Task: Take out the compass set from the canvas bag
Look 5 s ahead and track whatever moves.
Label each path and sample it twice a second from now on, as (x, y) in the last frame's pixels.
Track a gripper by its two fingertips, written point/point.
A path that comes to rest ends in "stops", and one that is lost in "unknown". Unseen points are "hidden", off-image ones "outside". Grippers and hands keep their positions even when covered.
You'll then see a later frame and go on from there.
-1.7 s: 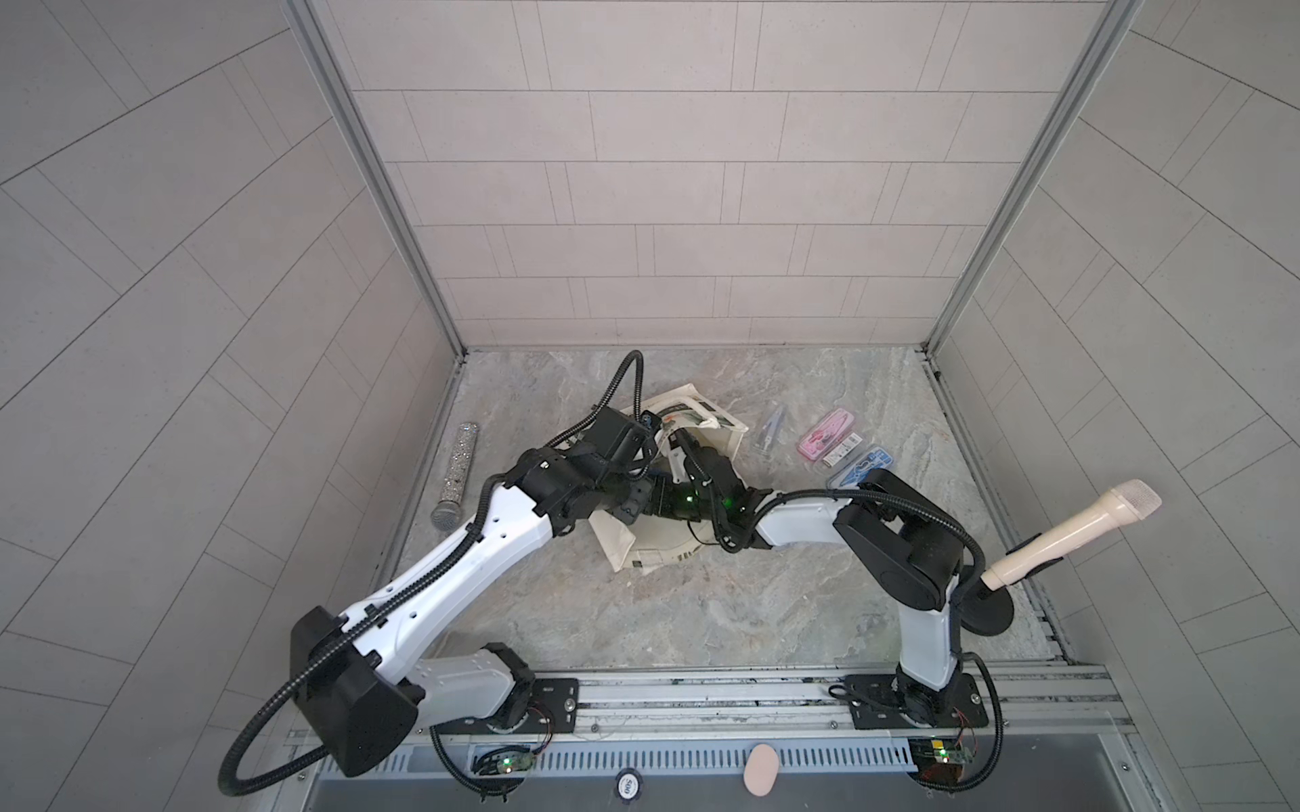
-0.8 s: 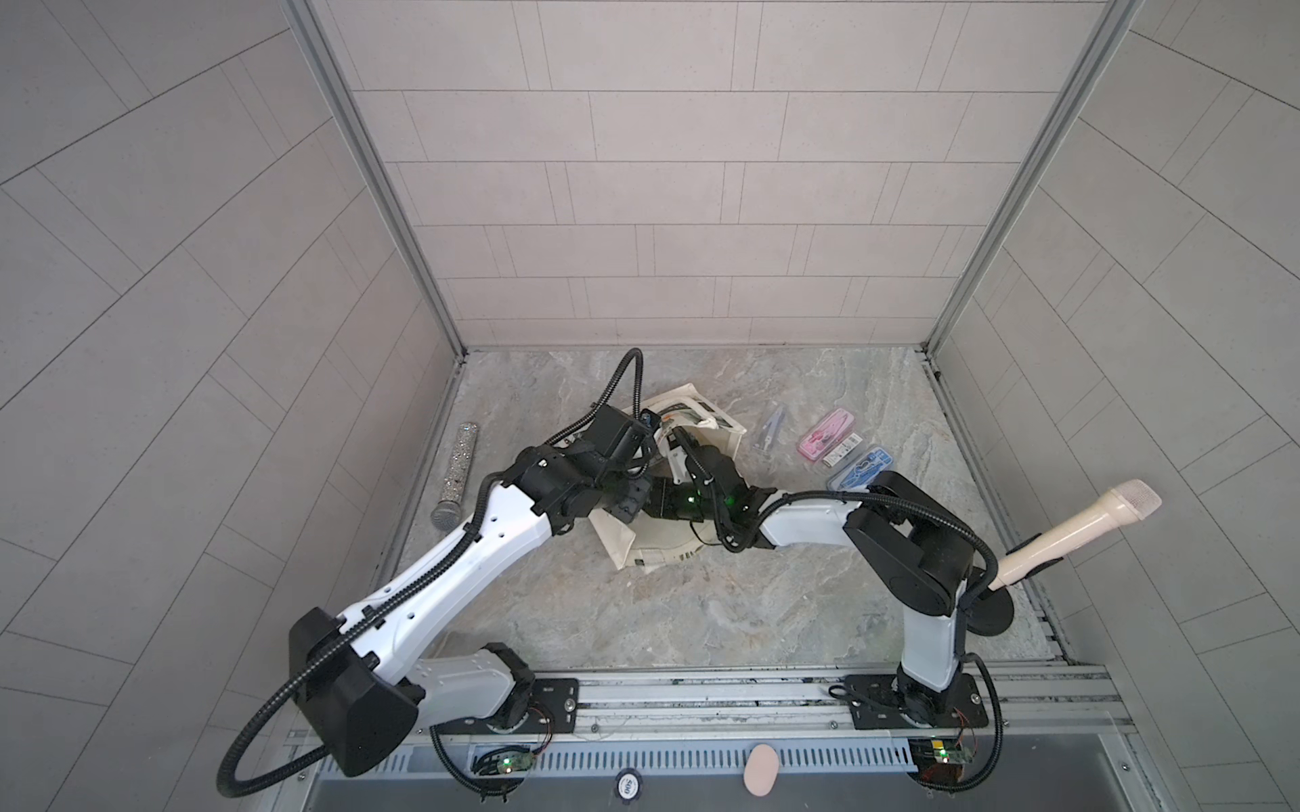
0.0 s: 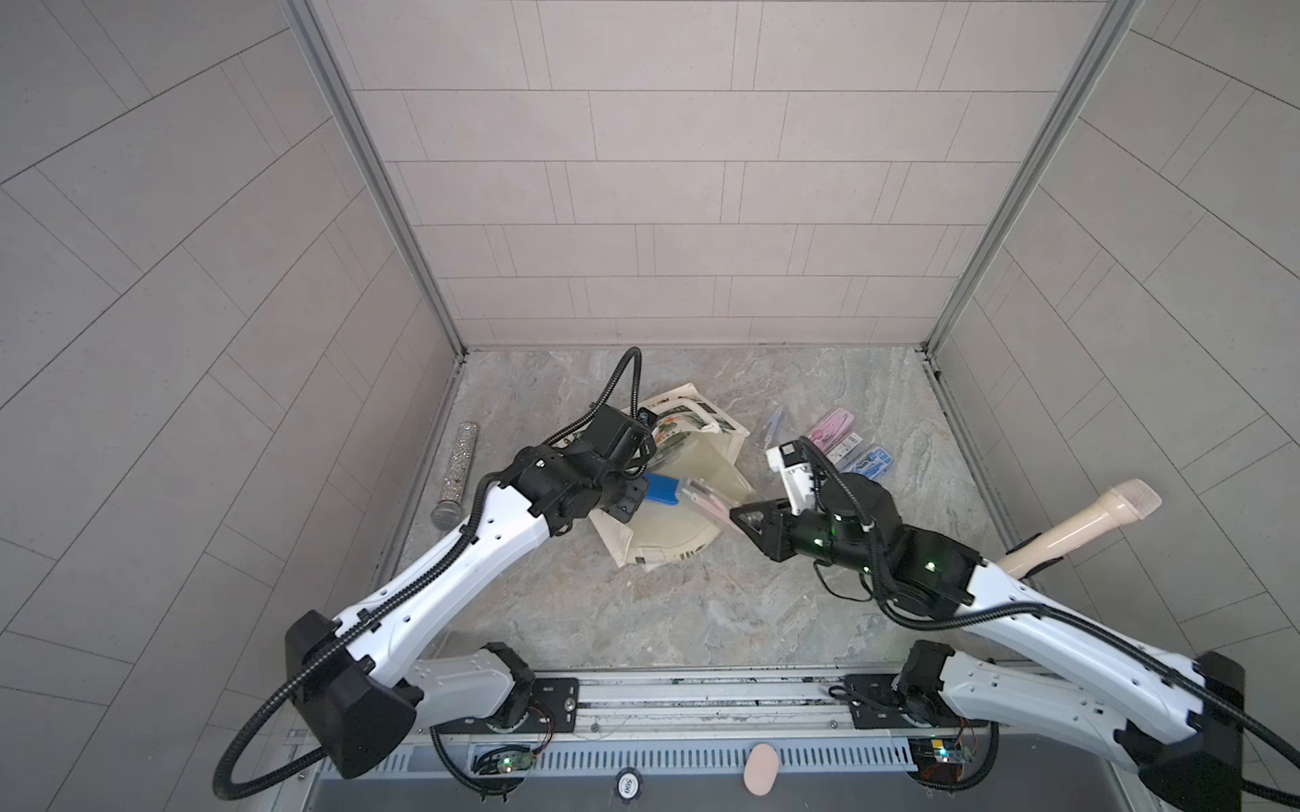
slim pink compass case: (709, 503) (767, 491) (825, 479) (804, 449) (794, 436) (786, 438) (777, 440) hidden (774, 441) stops
right gripper: (731, 510)/(727, 518) (786, 490)/(784, 499) (841, 471)/(841, 481) (817, 434)/(821, 445) (808, 416)/(815, 426) (801, 410)/(810, 425) (793, 404)/(806, 423) (767, 431)/(775, 445) (721, 503)/(728, 513) (687, 531)/(698, 547) (664, 510)/(674, 530)

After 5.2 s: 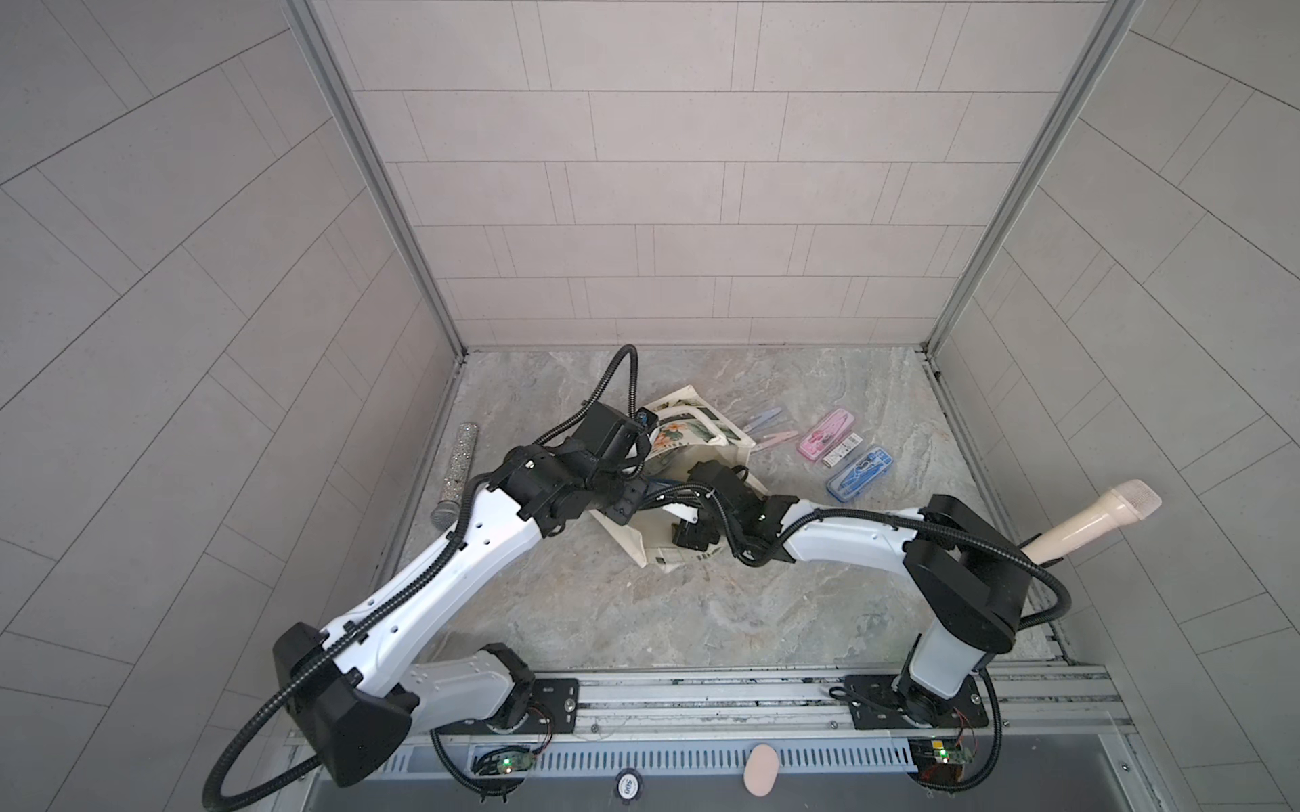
right gripper: (654, 499)/(662, 520) (644, 492)/(650, 510) (645, 486)/(650, 505) (652, 478)/(657, 500) (665, 478)/(668, 500) (663, 479)/(665, 501) (661, 477)/(659, 497) (662, 471)/(652, 485) stops

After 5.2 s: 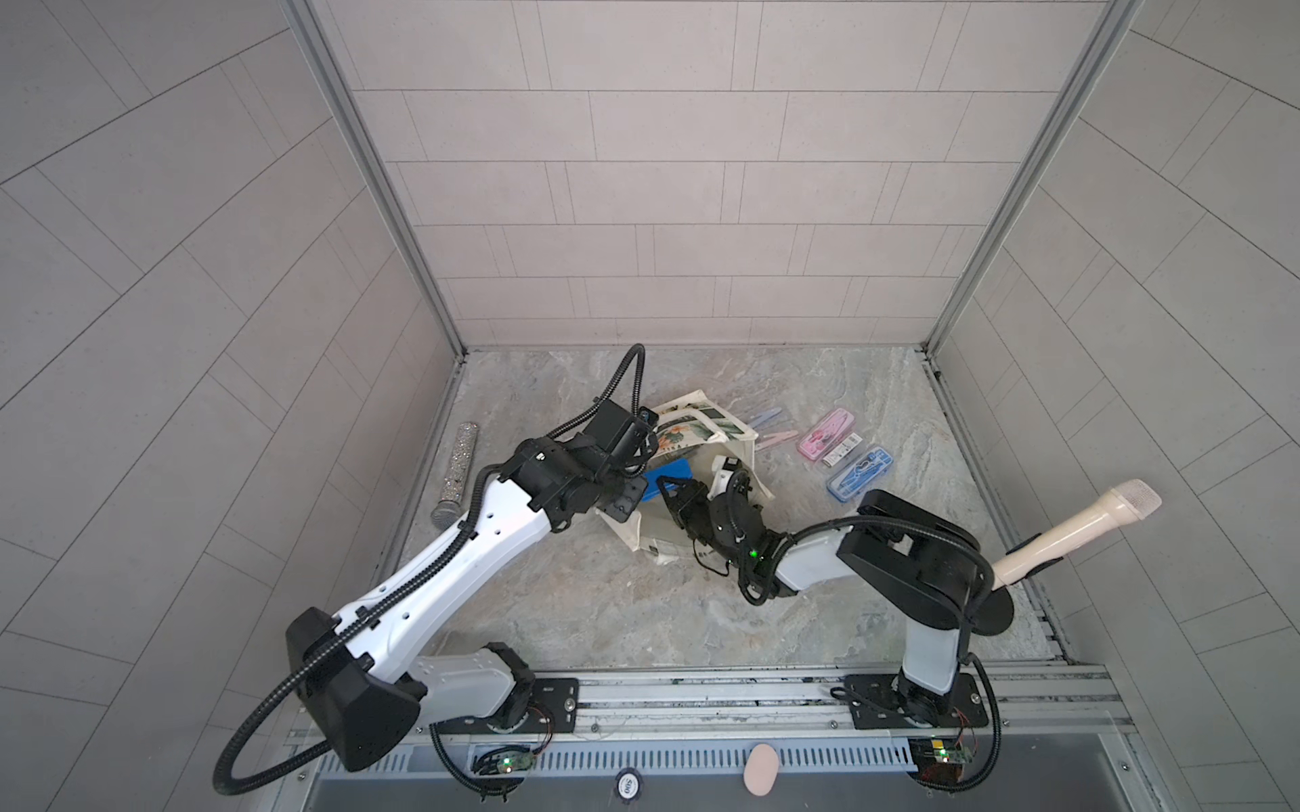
cream canvas bag: (682, 479) (678, 477) (680, 474) (678, 471) (678, 471) (679, 473) (679, 479) (681, 479) (687, 473) (690, 469) (670, 454)
blue compass set case: (660, 481) (695, 469) (828, 465) (832, 505) (793, 471) (780, 466) stops
left gripper: (648, 465)/(642, 473) (648, 461)/(642, 469) (648, 456)/(642, 464) (650, 450)/(644, 458) (650, 448)/(644, 456) (648, 445)/(642, 453) (644, 446)/(638, 454) (646, 451)/(640, 459) (651, 456)/(645, 464) (643, 455)/(637, 463) (622, 427)/(616, 435)
right gripper: (666, 477)/(658, 483) (705, 463)/(699, 469) (839, 459)/(832, 466) (844, 495)/(845, 506) (804, 461)/(806, 475) (792, 441)/(799, 462) (803, 453)/(816, 476) (816, 487)/(827, 513) (818, 509)/(829, 534) (796, 499)/(815, 529) (747, 467)/(773, 502)

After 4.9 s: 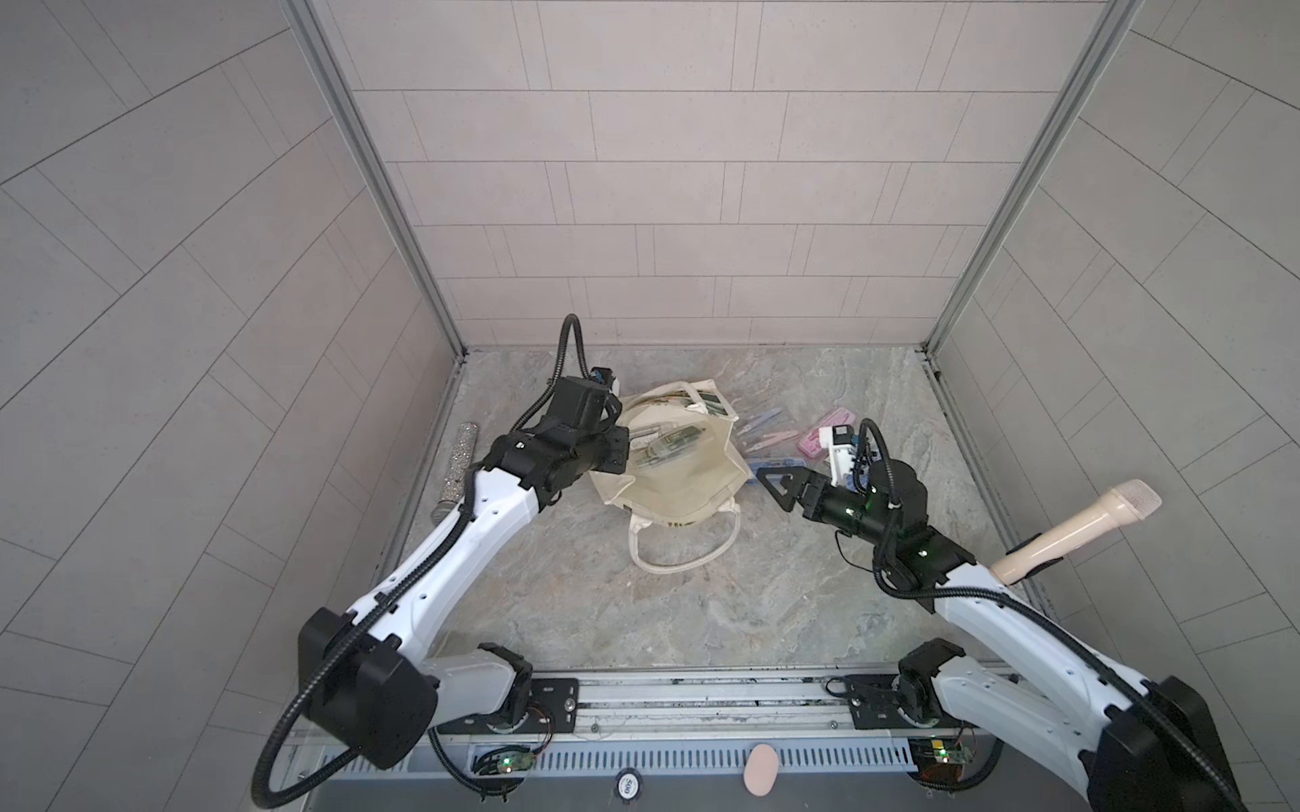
cream canvas bag: (672, 459) (658, 434) (658, 444) (658, 447) (660, 445) (663, 446) (669, 451) stops
left gripper: (624, 430)/(617, 438) (617, 412)/(611, 420) (616, 423)/(610, 431) (615, 426)/(609, 434) (617, 425)/(611, 433) (621, 421)/(615, 429) (625, 420)/(619, 428) (623, 435)/(617, 443) (619, 455)/(613, 463) stops
right gripper: (756, 471)/(782, 507) (713, 451)/(735, 481) (679, 464)/(706, 499) (659, 449)/(676, 482) (643, 431)/(649, 459) (638, 445)/(637, 469) (646, 444)/(644, 466) (650, 443)/(645, 464) (654, 444)/(644, 463) (656, 445)/(644, 463) (658, 436)/(646, 453)

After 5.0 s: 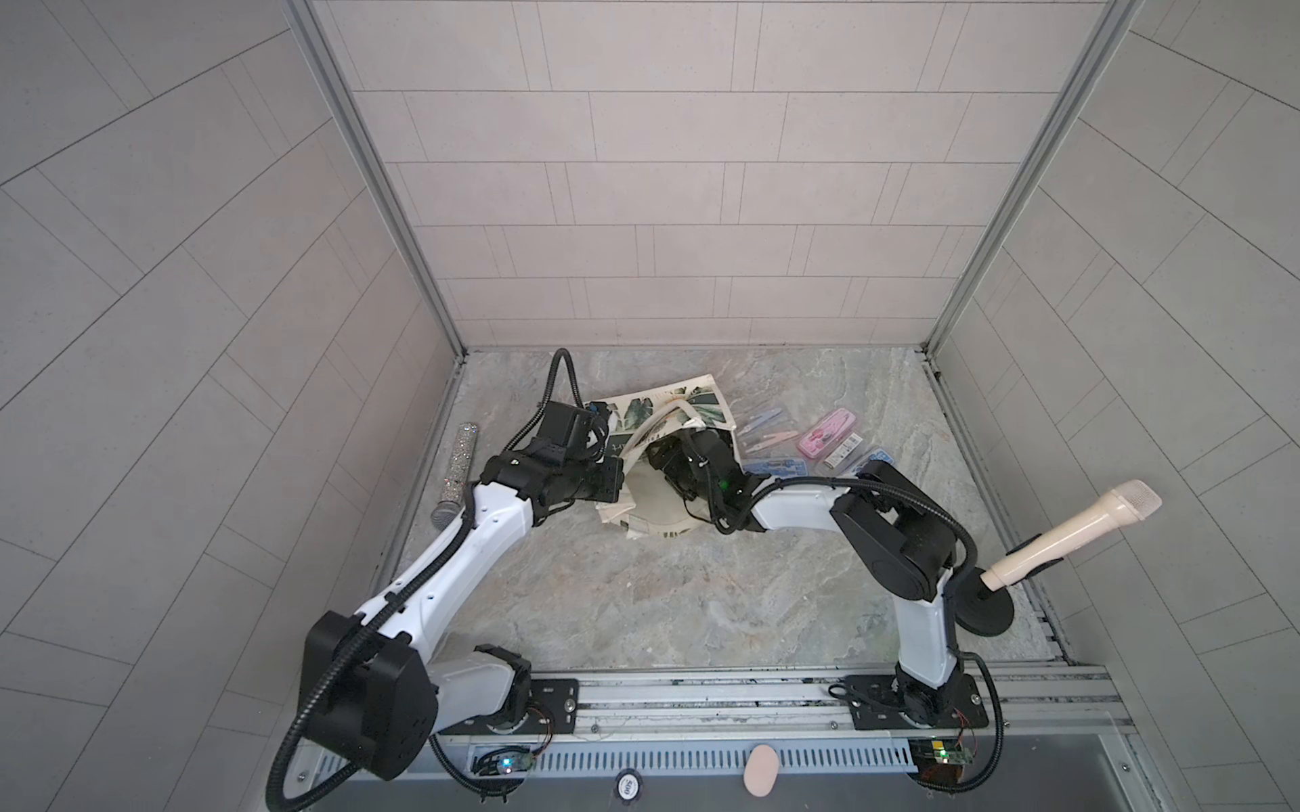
clear green compass case: hidden hidden hidden hidden hidden hidden hidden hidden (676, 491) (734, 506) (804, 519)
right gripper: (658, 436)/(646, 453) (658, 430)/(646, 447) (656, 431)/(644, 447) (656, 432)/(644, 449) (658, 433)/(645, 449) (655, 436)/(644, 451) (649, 444)/(641, 455) (646, 468)/(639, 474) (658, 505)/(648, 512) (722, 539)/(712, 547) (790, 550)/(778, 558)

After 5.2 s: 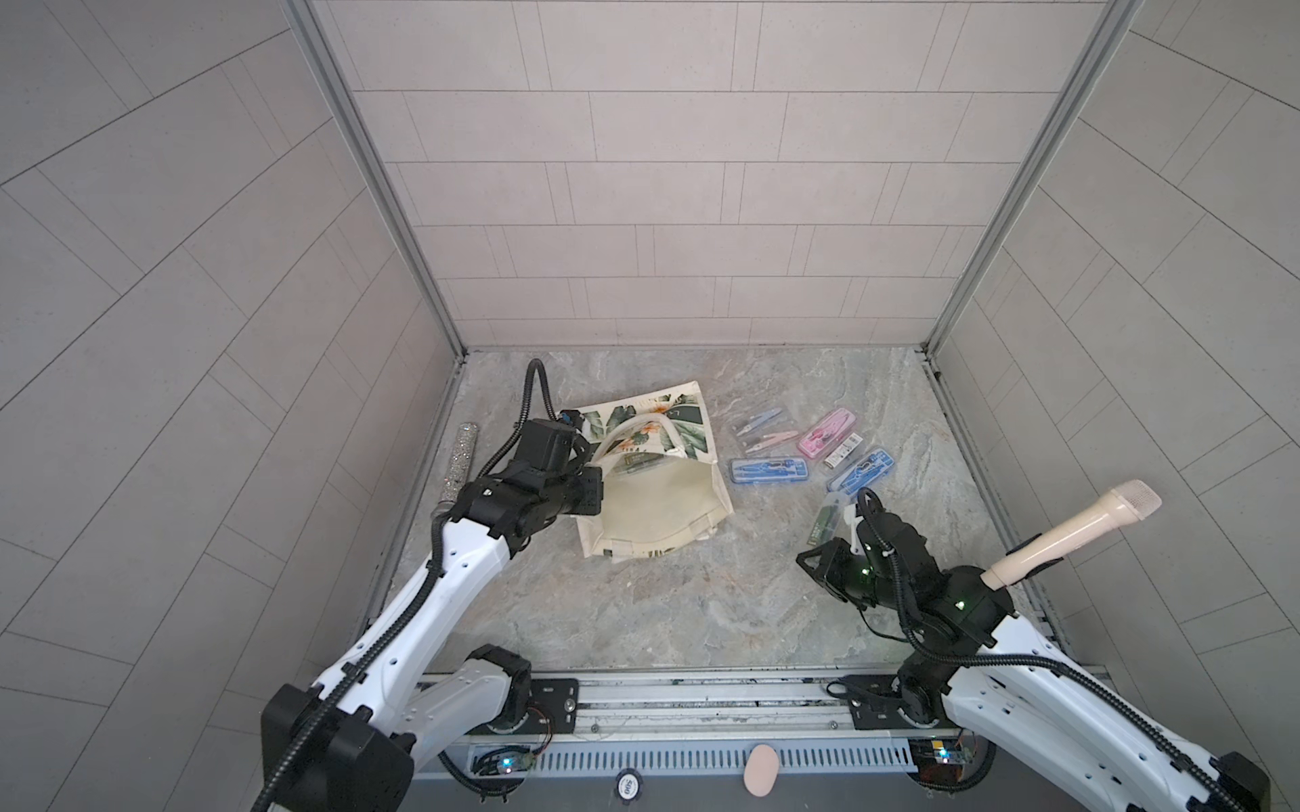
clear green compass case: (825, 522) (810, 522) (800, 512) (787, 501) (776, 495) (773, 493) (776, 491) (776, 488) hidden hidden hidden
right gripper: (808, 548)/(796, 556) (792, 538)/(780, 548) (786, 518)/(774, 526) (772, 501)/(761, 511) (768, 488)/(763, 501) (780, 484)/(786, 507) (794, 481)/(798, 516) (791, 466)/(803, 494) (761, 472)/(770, 495) (733, 482)/(737, 502) (737, 485)/(743, 503)

